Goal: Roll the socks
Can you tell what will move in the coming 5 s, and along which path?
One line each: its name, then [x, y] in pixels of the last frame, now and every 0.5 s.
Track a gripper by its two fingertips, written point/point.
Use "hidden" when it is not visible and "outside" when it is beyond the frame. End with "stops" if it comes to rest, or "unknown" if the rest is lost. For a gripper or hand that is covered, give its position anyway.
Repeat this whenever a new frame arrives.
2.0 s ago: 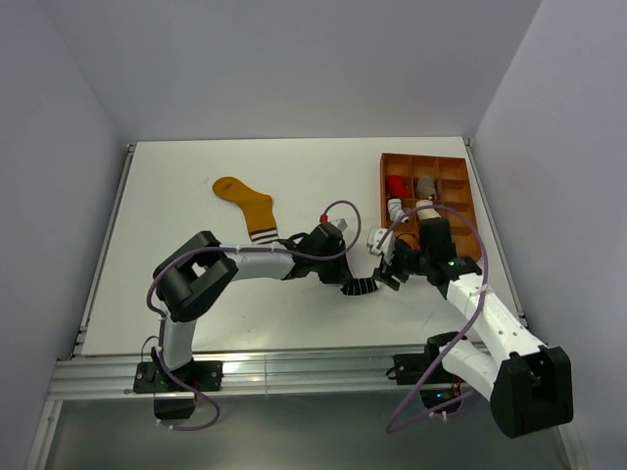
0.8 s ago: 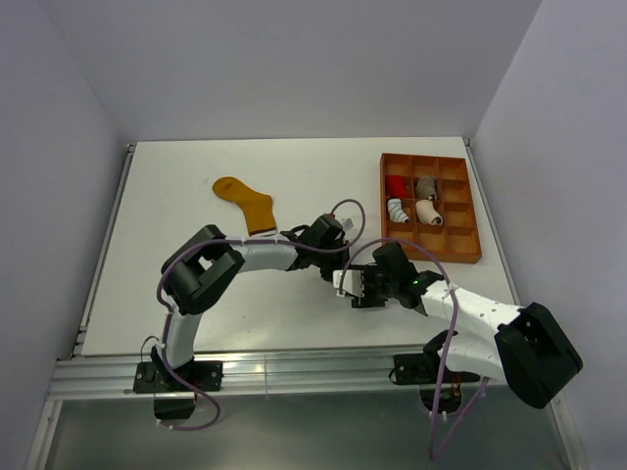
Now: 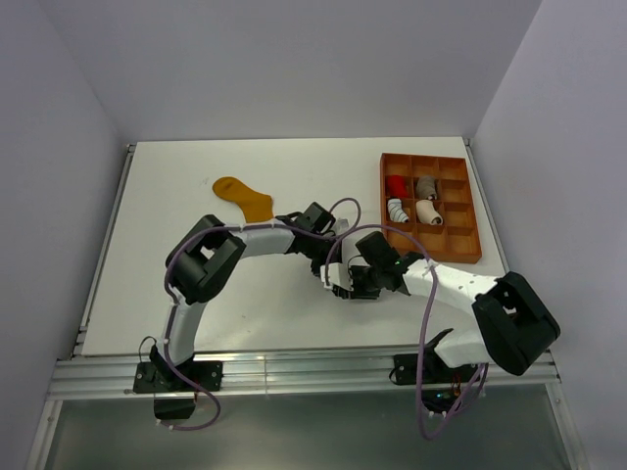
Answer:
black striped sock: hidden [343, 288] [344, 287] [357, 251] [397, 212] [399, 227] [400, 237] stops
robot's left gripper: [345, 286]/[345, 286] [334, 284]/[337, 283] [315, 255]/[319, 253] [308, 246]/[311, 244] [304, 245]/[308, 243] [303, 246]/[307, 244] [303, 246]/[307, 244] [303, 247]/[307, 245] [303, 247]/[306, 246] [302, 248]/[306, 246] [291, 245]/[299, 242]
robot's right gripper: [355, 294]/[354, 284] [348, 294]/[347, 285] [353, 294]/[354, 286] [366, 259]/[368, 253] [403, 218]/[410, 213] [405, 232]/[411, 227] [400, 245]/[404, 239] [398, 245]/[402, 240] [397, 245]/[402, 241] [396, 245]/[406, 237] [402, 235]/[414, 226]

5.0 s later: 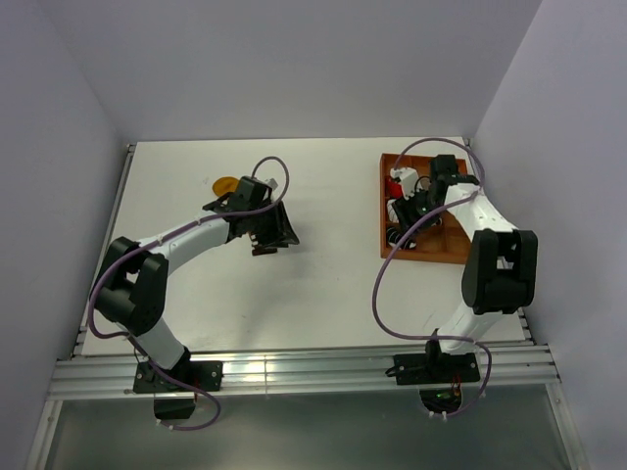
mustard sock with striped cuff: [253, 211] [253, 211] [254, 212] [275, 224] [297, 236] [310, 244] stops
robot's left gripper: [288, 244]/[298, 241] [261, 224]/[274, 220] [260, 232]/[272, 229] [313, 260]/[324, 261] [310, 261]/[321, 260] [302, 263]/[314, 261] [302, 246]/[316, 243] [229, 192]/[239, 180] [215, 189]/[225, 177] [217, 196]/[227, 184] [220, 198]/[230, 187]
robot's right gripper: [402, 235]/[414, 226] [403, 225]/[416, 215] [406, 222]/[419, 212] [406, 223]/[419, 212] [399, 227]/[411, 216] [386, 230]/[396, 217] [370, 238]/[379, 222] [324, 279]/[329, 260] [300, 304]/[305, 285] stops

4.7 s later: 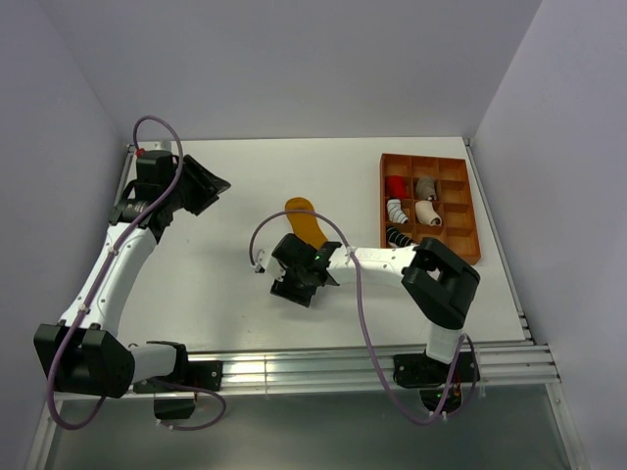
mustard sock with striped cuff: [305, 247] [306, 246] [308, 248] [310, 250] [311, 251] [312, 251] [311, 250] [311, 250] [312, 251] [313, 255] [315, 257]
robot's left gripper: [218, 195]/[228, 184] [223, 207]/[232, 196] [262, 227]/[266, 224] [294, 258]/[296, 257] [310, 274]/[317, 273] [316, 281]/[321, 280] [319, 281]/[319, 281] [319, 280]/[319, 280] [318, 282]/[318, 282] [319, 291]/[319, 291] [318, 294]/[318, 294]
robot's right gripper: [297, 301]/[303, 283] [299, 294]/[301, 287] [314, 291]/[315, 288] [325, 294]/[326, 293] [326, 292]/[327, 292] [327, 291]/[328, 290] [326, 290]/[329, 289] [327, 273]/[333, 268] [343, 262]/[349, 253] [333, 305]/[332, 287] [327, 308]/[325, 292]

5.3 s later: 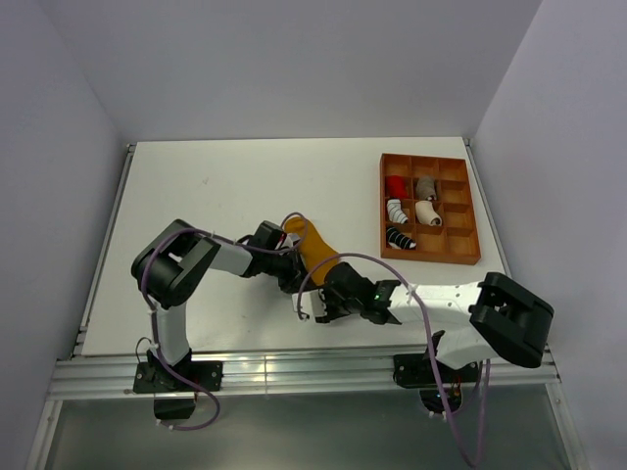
robot's left gripper: [319, 294]/[319, 294] [317, 296]/[317, 296] [305, 284]/[306, 284] [290, 276]/[293, 276] [306, 276]/[312, 276] [320, 285]/[326, 285] [322, 290]/[327, 291] [323, 293]/[324, 293] [322, 292]/[322, 292] [317, 292]/[318, 292] [316, 296]/[316, 296]
robot's right gripper: [327, 305]/[325, 293] [324, 298]/[324, 296] [325, 299]/[324, 297] [331, 299]/[331, 298] [332, 297]/[332, 296] [331, 296]/[332, 295] [332, 296]/[332, 296] [330, 297]/[332, 295] [335, 274]/[337, 269] [350, 269]/[354, 261] [336, 295]/[336, 278]

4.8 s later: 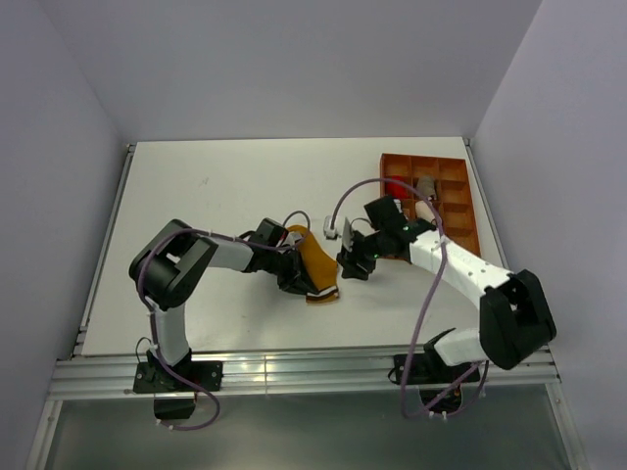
robot's left gripper: [317, 294]/[317, 294] [316, 296]/[316, 296] [316, 297]/[316, 296] [315, 297]/[315, 297] [314, 299]/[314, 298] [313, 302]/[313, 301] [306, 291]/[308, 290] [290, 272]/[293, 271] [299, 280]/[308, 280] [314, 286]/[324, 289] [320, 292]/[324, 293]
robot's right gripper: [342, 276]/[345, 261] [328, 306]/[326, 289] [328, 311]/[326, 299] [327, 309]/[323, 291] [327, 312]/[324, 299] [323, 304]/[322, 300] [328, 306]/[327, 303] [331, 305]/[330, 303] [330, 301]/[330, 300] [329, 298]/[329, 298] [329, 296]/[330, 295]

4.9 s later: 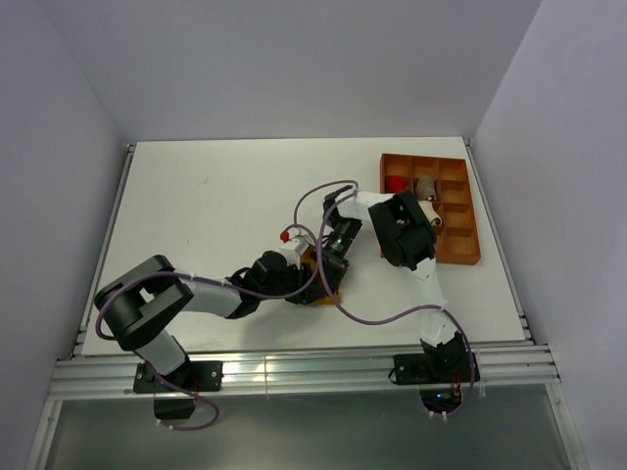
robot's left gripper: [317, 291]/[325, 293] [326, 294]/[326, 294] [330, 294]/[330, 294] [332, 298]/[332, 298] [330, 300]/[330, 300] [330, 300]/[330, 300] [329, 300]/[329, 300] [329, 301]/[329, 301] [323, 297]/[325, 296] [307, 280]/[312, 277] [304, 282]/[306, 282]
robot's right gripper: [328, 296]/[329, 295] [332, 296]/[334, 295] [343, 263]/[347, 258] [357, 262]/[361, 250] [346, 305]/[345, 286] [341, 318]/[338, 302] [341, 312]/[339, 292] [339, 309]/[338, 302] [336, 304]/[336, 301] [337, 306]/[337, 304] [339, 301]/[339, 300]

